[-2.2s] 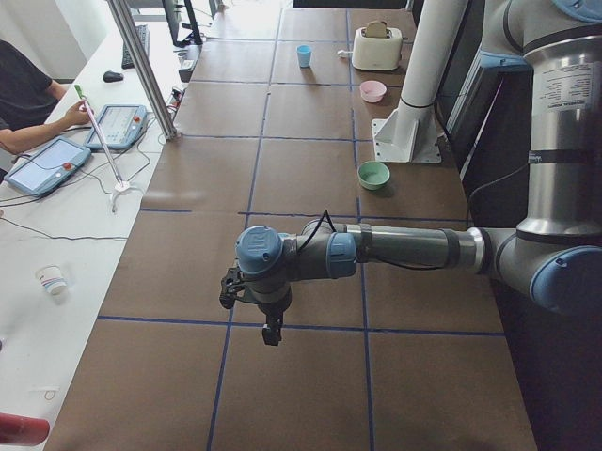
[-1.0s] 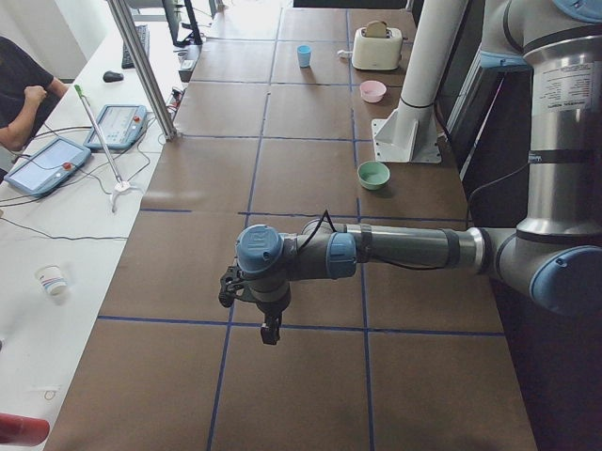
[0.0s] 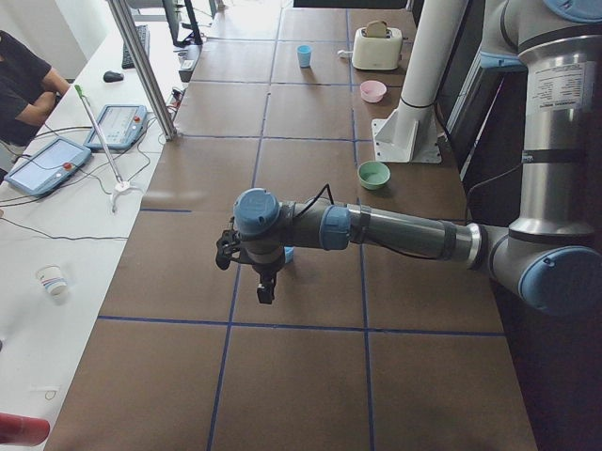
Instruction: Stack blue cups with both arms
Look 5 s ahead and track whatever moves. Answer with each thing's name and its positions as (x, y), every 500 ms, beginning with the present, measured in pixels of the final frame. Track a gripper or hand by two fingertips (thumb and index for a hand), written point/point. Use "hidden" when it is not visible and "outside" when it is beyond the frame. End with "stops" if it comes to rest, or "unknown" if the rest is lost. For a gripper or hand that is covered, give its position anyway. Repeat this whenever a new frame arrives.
light blue cup: (282, 249) (282, 249) (282, 249) (282, 249) (282, 249) (282, 243) (281, 223) (280, 203) (286, 165) (292, 130) (290, 129)
human hand: (52, 93)/(56, 97) (50, 92)/(55, 96) (49, 92)/(54, 96) (50, 93)/(54, 97) (50, 92)/(55, 96) (49, 90)/(54, 94) (48, 88)/(53, 92) (47, 85)/(52, 90) (47, 86)/(52, 91) (46, 85)/(50, 89) (41, 71)/(42, 70)
robot's left gripper: (271, 297)/(277, 264) (283, 255)/(285, 227) (283, 263)/(284, 236) (286, 266)/(286, 241) (284, 267)/(284, 243) (284, 265)/(284, 251) (287, 254)/(287, 253) (285, 219)/(285, 218) (286, 164)/(286, 163) (295, 135)/(294, 134) (291, 131)/(291, 130)

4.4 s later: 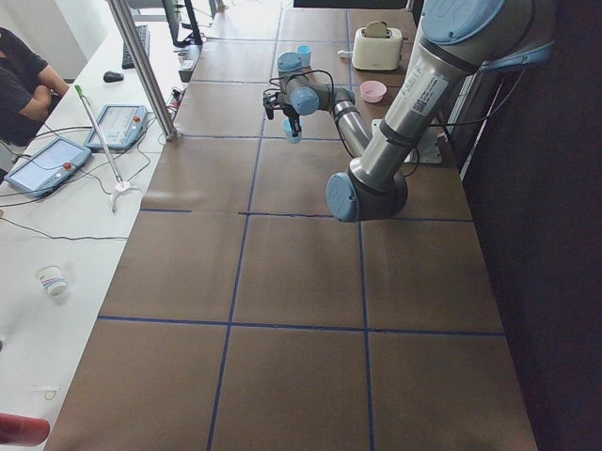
human hand: (47, 87)/(52, 92) (42, 73)/(43, 74) (37, 60)/(36, 56) (35, 59)/(34, 55) (34, 58)/(33, 55) (34, 59)/(34, 55) (35, 60)/(35, 56) stops
robot's left gripper: (295, 137)/(295, 136) (291, 131)/(291, 130) (292, 133)/(292, 132) (294, 135)/(291, 125) (294, 125)/(289, 109) (295, 129)/(292, 112) (297, 131)/(295, 113) (294, 133)/(293, 114) (292, 133)/(291, 114) (289, 143)/(290, 124) (283, 176)/(288, 157)
robot's right gripper: outside outside outside outside outside (293, 8)/(295, 4) (298, 27)/(299, 21) (303, 41)/(305, 35) (306, 48)/(307, 41) (307, 53)/(308, 46) (307, 54)/(307, 51)

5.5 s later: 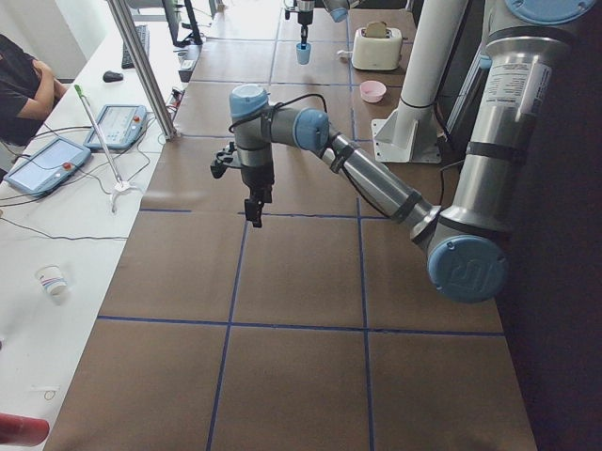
blue cup: (303, 54) (300, 66) (297, 79) (295, 95) (294, 107) (292, 110) (291, 117) (291, 127) stops
human hand: (36, 64)/(34, 60) (41, 62)/(42, 61) (46, 60)/(51, 62) (49, 65)/(55, 70) (57, 79)/(63, 85) (73, 94)/(79, 101) (82, 101)/(87, 110) stops
robot's left gripper: (259, 227)/(268, 205) (244, 284)/(256, 256) (242, 307)/(255, 278) (242, 309)/(255, 279) (242, 309)/(255, 280) (242, 309)/(255, 280) (242, 309)/(255, 280) (241, 309)/(255, 280) (247, 312)/(259, 282) (260, 326)/(269, 293) (261, 332)/(269, 297)
robot's right gripper: (305, 52)/(305, 51) (296, 52)/(296, 52) (291, 69)/(291, 69) (298, 94)/(298, 94) (294, 105)/(294, 104) (293, 108)/(294, 107) (293, 109)/(293, 108) (291, 112)/(293, 103) (285, 94)/(288, 83) (281, 57)/(281, 46) (279, 28)/(277, 18)

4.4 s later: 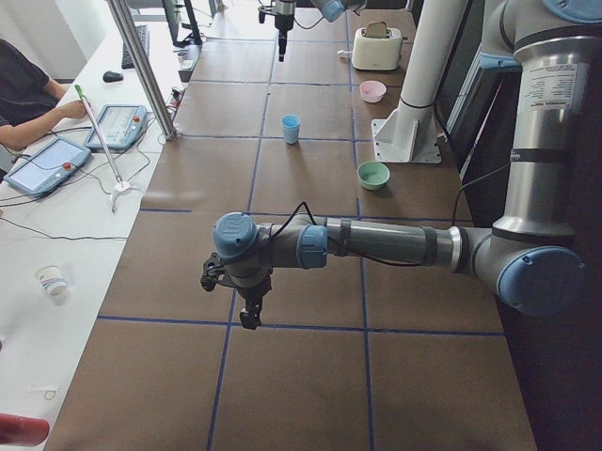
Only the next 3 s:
robot's right gripper: (282, 63)/(282, 52) (278, 32)/(276, 23) (287, 7)/outside (299, 5)/outside stops

